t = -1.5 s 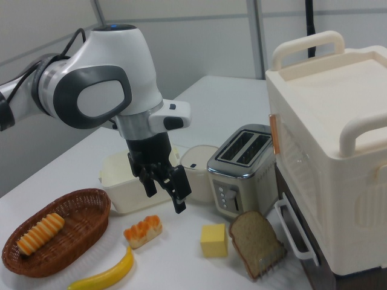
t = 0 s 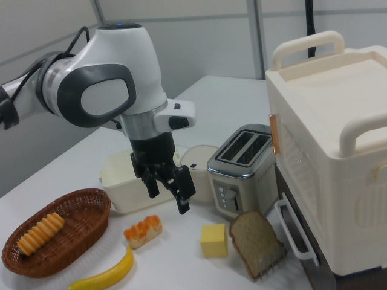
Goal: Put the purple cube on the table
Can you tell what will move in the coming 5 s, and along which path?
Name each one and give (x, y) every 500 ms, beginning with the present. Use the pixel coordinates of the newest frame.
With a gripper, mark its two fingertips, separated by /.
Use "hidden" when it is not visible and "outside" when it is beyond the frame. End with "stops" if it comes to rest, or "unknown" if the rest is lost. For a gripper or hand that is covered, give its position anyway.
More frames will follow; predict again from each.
gripper: (184, 211)/(157, 197) (184, 211)/(157, 197) (183, 214)/(156, 199) (196, 232)/(170, 212) outside/(206, 261) outside outside outside outside outside outside

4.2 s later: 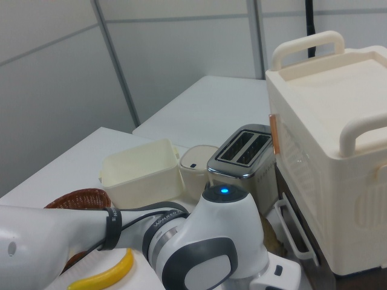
purple cube: hidden hidden hidden hidden (197, 266) (198, 268) (201, 271) (203, 274) stops
gripper: outside outside outside outside outside/(223, 287) (189, 260)/(179, 249) (182, 262)/(169, 250) (187, 260)/(170, 246) (190, 235)/(173, 222) (188, 220)/(166, 202) (167, 211)/(141, 193)

